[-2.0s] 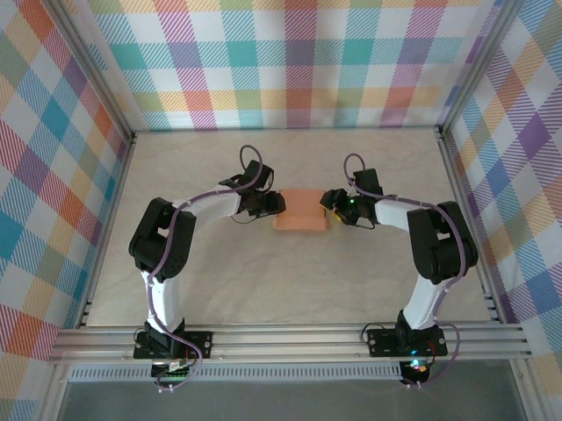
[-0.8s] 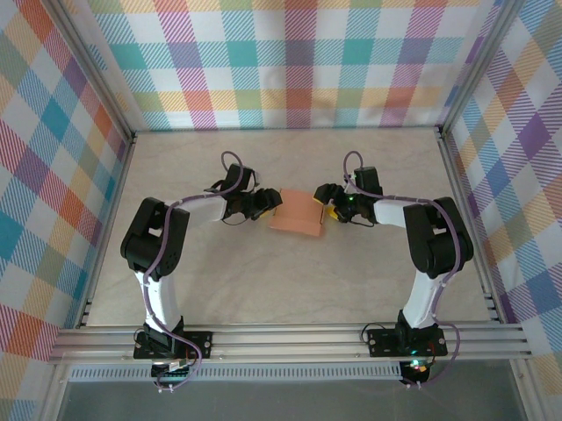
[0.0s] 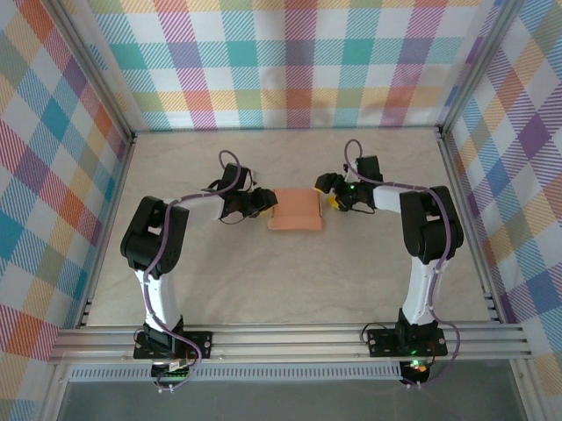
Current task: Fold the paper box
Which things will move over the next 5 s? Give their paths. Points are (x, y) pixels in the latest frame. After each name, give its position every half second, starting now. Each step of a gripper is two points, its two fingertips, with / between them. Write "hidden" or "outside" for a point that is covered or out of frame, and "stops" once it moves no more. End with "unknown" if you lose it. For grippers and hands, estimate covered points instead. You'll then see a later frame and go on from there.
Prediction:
salmon-pink paper box: (295, 210) (293, 207) (292, 205) (292, 203) (292, 202) (295, 195) (299, 187) stops
robot's left gripper: (269, 206)/(275, 202) (266, 206)/(271, 202) (265, 206)/(268, 203) (264, 206)/(268, 203) (254, 203)/(267, 196) (259, 193)/(285, 209) (275, 193)/(288, 214) (276, 188)/(287, 203) (272, 187)/(282, 200) stops
robot's right gripper: (315, 187)/(327, 199) (316, 189)/(327, 201) (314, 192)/(323, 205) (307, 195)/(312, 205) (307, 195)/(311, 203) (313, 188)/(316, 195) (316, 185)/(319, 193) (317, 181)/(319, 189) stops

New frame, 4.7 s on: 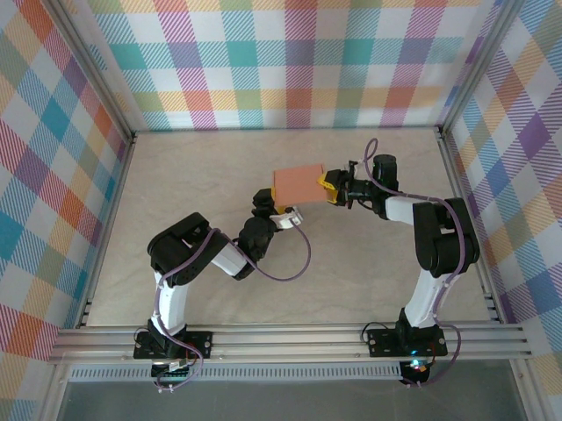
salmon-pink paper box: (300, 185) (301, 186) (301, 186) (299, 190) (312, 208) (303, 225) (299, 232) stops
robot's left gripper: (272, 188)/(282, 202) (274, 189)/(281, 198) (275, 190)/(280, 197) (273, 196)/(279, 204) (285, 212)/(291, 221) (277, 233)/(283, 242) stops
robot's right gripper: (319, 181)/(320, 190) (319, 182)/(320, 191) (319, 181)/(320, 192) (332, 172)/(337, 189) (342, 182)/(361, 185) (336, 204)/(352, 194) (328, 213)/(336, 207) (325, 212)/(329, 209) stops

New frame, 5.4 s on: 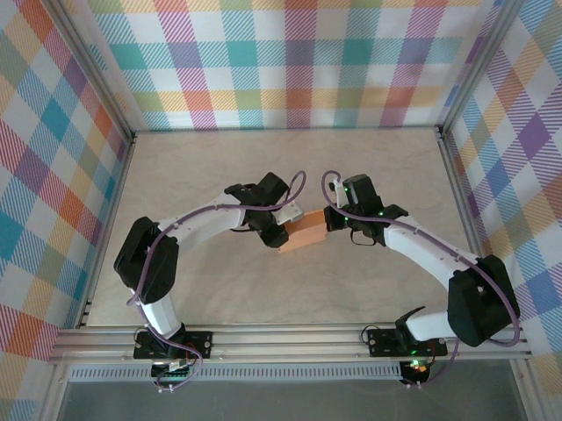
robot's left gripper: (275, 232)/(281, 240) (277, 218)/(284, 230) (273, 211)/(287, 232) (265, 208)/(280, 223) (264, 214)/(273, 221) (269, 219)/(275, 223) (273, 219)/(273, 219) (275, 217)/(275, 217) stops

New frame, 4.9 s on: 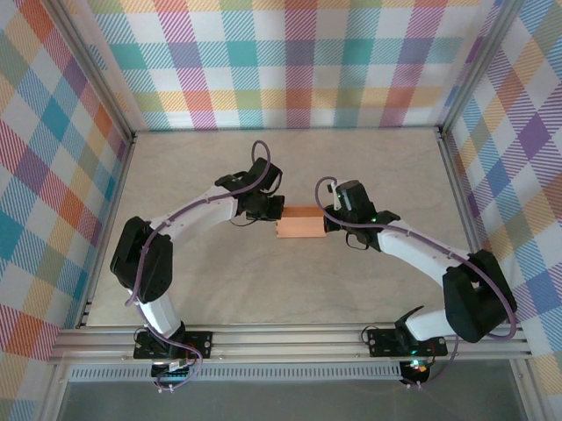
robot's left gripper: (277, 214)/(277, 214) (279, 215)/(279, 215) (279, 215)/(279, 215) (276, 218)/(289, 220) (274, 212)/(299, 211) (273, 214)/(284, 208) (274, 218)/(284, 213) (275, 218)/(284, 214) (280, 213)/(280, 213) (267, 219)/(284, 212) (287, 185)/(299, 200)
robot's right gripper: (327, 213)/(327, 213) (315, 210)/(337, 206) (318, 205)/(337, 210) (319, 207)/(336, 212) (318, 207)/(336, 212) (318, 207)/(336, 212) (316, 208)/(334, 215) (327, 212)/(334, 218) (331, 208)/(331, 209) (326, 210)/(339, 220) (335, 202)/(353, 216)

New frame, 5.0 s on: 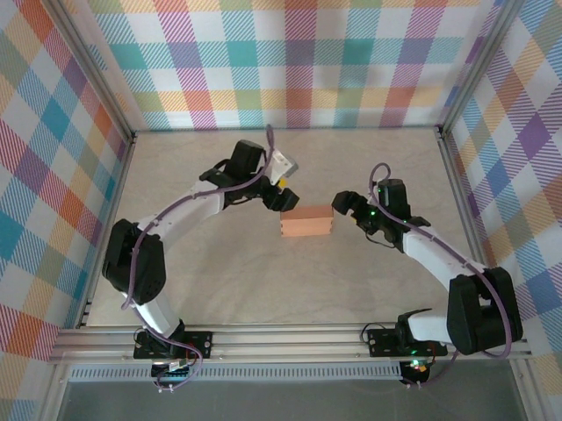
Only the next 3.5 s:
salmon-pink paper box: (306, 220) (306, 222) (305, 220) (303, 214) (301, 208) stops
robot's left gripper: (286, 185)/(298, 199) (292, 209)/(293, 225) (288, 214)/(289, 224) (286, 201)/(287, 213) (283, 189)/(285, 219) (230, 184)/(256, 201) (188, 201)/(218, 205) (179, 210)/(209, 209)
robot's right gripper: (335, 202)/(352, 216) (341, 207)/(358, 221) (340, 208)/(357, 221) (340, 208)/(356, 221) (340, 208)/(357, 222) (351, 203)/(377, 212) (366, 204)/(396, 204) (374, 201)/(403, 202)

